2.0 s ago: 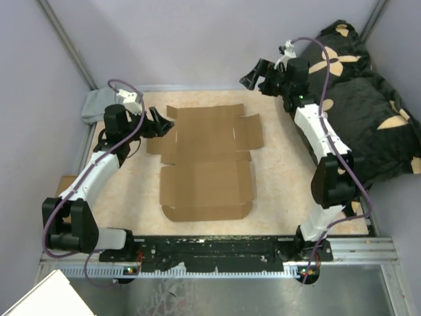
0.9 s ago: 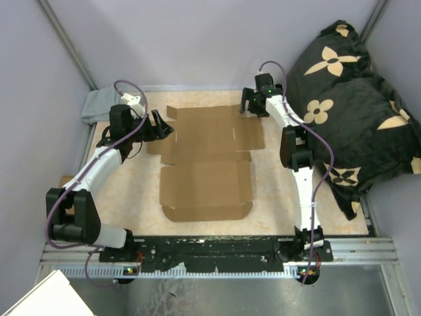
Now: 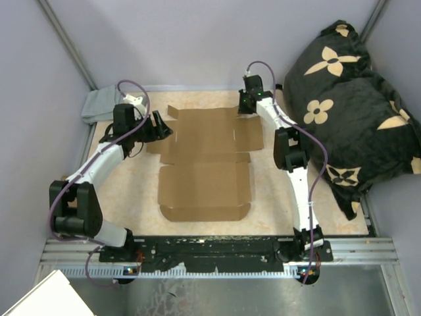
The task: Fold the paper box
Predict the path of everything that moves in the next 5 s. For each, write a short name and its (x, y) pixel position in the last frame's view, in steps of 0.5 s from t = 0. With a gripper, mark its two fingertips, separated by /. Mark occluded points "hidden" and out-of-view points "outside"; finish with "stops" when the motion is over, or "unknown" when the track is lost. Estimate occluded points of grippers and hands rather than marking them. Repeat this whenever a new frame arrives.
brown cardboard box blank: (205, 162) (207, 172) (209, 178) (209, 183) (208, 186) (208, 186) (208, 186) (208, 184) (212, 182) stops
robot's left gripper: (159, 134)/(172, 131) (163, 140)/(176, 137) (169, 131)/(182, 127) (168, 130)/(180, 127) (171, 132)/(179, 130) (174, 129)/(183, 127) (183, 128)/(191, 126) (188, 128)/(195, 125) (176, 130)/(185, 126) (163, 165)/(174, 160) (164, 180)/(174, 175)
robot's right gripper: (238, 113)/(240, 113) (248, 124)/(250, 123) (241, 124)/(243, 123) (237, 126)/(238, 125) (228, 132)/(237, 126) (221, 127)/(232, 122) (216, 131)/(226, 128) (216, 130)/(226, 128) (227, 127)/(239, 126) (243, 150)/(256, 155) (250, 171)/(268, 178)

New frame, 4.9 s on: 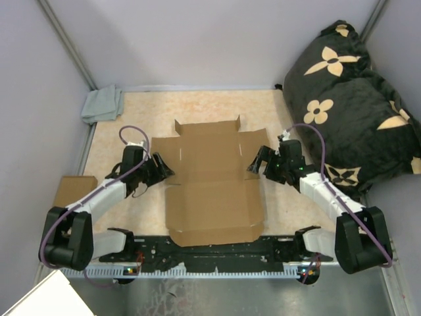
brown cardboard box blank: (212, 182) (212, 182) (212, 182) (211, 182) (212, 181) (214, 178) (215, 176) (212, 174) stops
robot's left gripper: (164, 178)/(174, 173) (167, 183)/(175, 178) (174, 177)/(174, 177) (174, 177)/(174, 177) (174, 177)/(174, 177) (177, 173)/(177, 173) (180, 169)/(182, 168) (183, 165)/(188, 163) (188, 168)/(191, 166) (182, 151)/(187, 148) (174, 113)/(180, 111)
robot's right gripper: (249, 169)/(267, 176) (249, 171)/(268, 178) (248, 171)/(266, 180) (244, 166)/(259, 175) (241, 164)/(255, 170) (231, 163)/(245, 168) (222, 166)/(236, 170) (220, 164)/(233, 167) (220, 163)/(233, 167) (225, 155)/(241, 156) (238, 146)/(255, 146)

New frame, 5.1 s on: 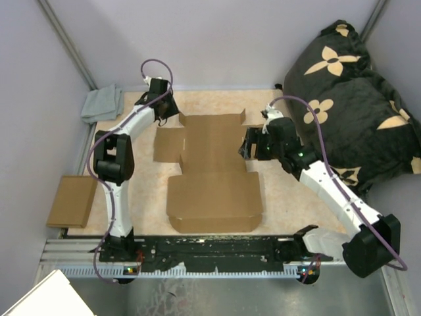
brown cardboard box blank: (213, 173) (213, 174) (214, 174) (214, 174) (214, 174) (218, 180) (220, 179) (219, 182) (222, 181) (219, 178) (217, 184)
robot's left gripper: (171, 115)/(178, 112) (173, 117)/(179, 114) (172, 118)/(179, 115) (176, 114)/(183, 112) (183, 117)/(183, 117) (177, 121)/(177, 121) (182, 117)/(182, 117) (180, 121)/(180, 121) (175, 119)/(182, 120) (180, 119)/(196, 122) (190, 129)/(203, 131)
robot's right gripper: (240, 151)/(257, 150) (243, 159)/(261, 159) (243, 162)/(261, 161) (242, 162)/(260, 162) (244, 161)/(262, 161) (253, 138)/(268, 139) (249, 130)/(263, 129) (254, 132)/(260, 132) (253, 128)/(253, 128) (248, 126)/(248, 126) (246, 138)/(246, 138)

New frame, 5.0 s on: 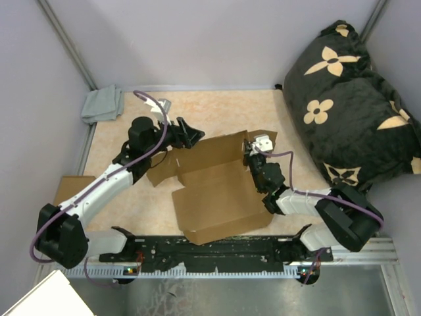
robot's left gripper: (190, 131)/(204, 133) (192, 138)/(206, 142) (189, 143)/(204, 147) (189, 143)/(204, 147) (189, 143)/(204, 147) (189, 141)/(204, 144) stops
robot's right gripper: (246, 138)/(246, 138) (246, 141)/(246, 141) (242, 154)/(248, 152) (240, 160)/(253, 155) (269, 139)/(281, 140) (273, 134)/(284, 136) (278, 121)/(289, 124) (265, 126)/(274, 127) (257, 133)/(266, 133) (254, 133)/(262, 131) (262, 128)/(271, 128)

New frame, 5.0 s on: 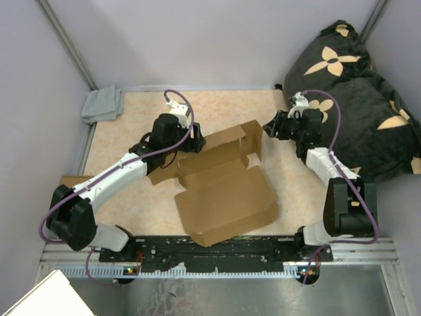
brown cardboard box blank: (219, 183) (219, 183) (220, 183) (219, 183) (219, 184) (218, 185) (217, 186) (217, 186) (218, 192) (219, 197) (220, 198)
robot's right gripper: (264, 126)/(273, 126) (258, 124)/(266, 125) (254, 126)/(261, 126) (252, 132)/(259, 132) (252, 131)/(259, 131) (249, 134)/(256, 134) (246, 132)/(253, 132) (245, 133)/(252, 133) (245, 133)/(253, 133) (250, 137)/(261, 138) (257, 131)/(270, 130)

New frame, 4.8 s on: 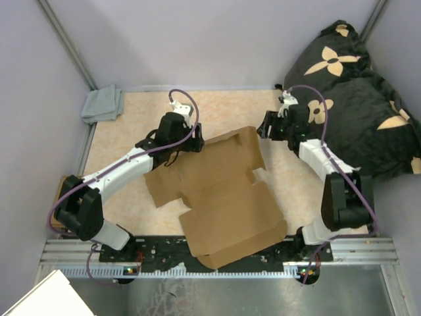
brown cardboard box blank: (220, 197) (220, 198) (220, 198) (220, 198) (221, 198) (224, 197) (222, 204) (223, 213) (225, 216) stops
robot's left gripper: (188, 140)/(203, 142) (190, 141)/(205, 143) (192, 141)/(206, 144) (193, 142)/(207, 145) (193, 142)/(206, 145) (194, 141)/(207, 143) (196, 150)/(208, 153) (200, 157)/(211, 160) (206, 160)/(214, 163) (210, 163)/(216, 166) (210, 165)/(216, 168)
robot's right gripper: (257, 131)/(270, 132) (256, 139)/(267, 139) (261, 147)/(264, 146) (259, 148)/(266, 148) (259, 152)/(259, 152) (256, 154)/(256, 154) (254, 165)/(255, 165) (250, 181)/(260, 179) (251, 180)/(263, 178) (251, 176)/(265, 174) (253, 172)/(270, 169)

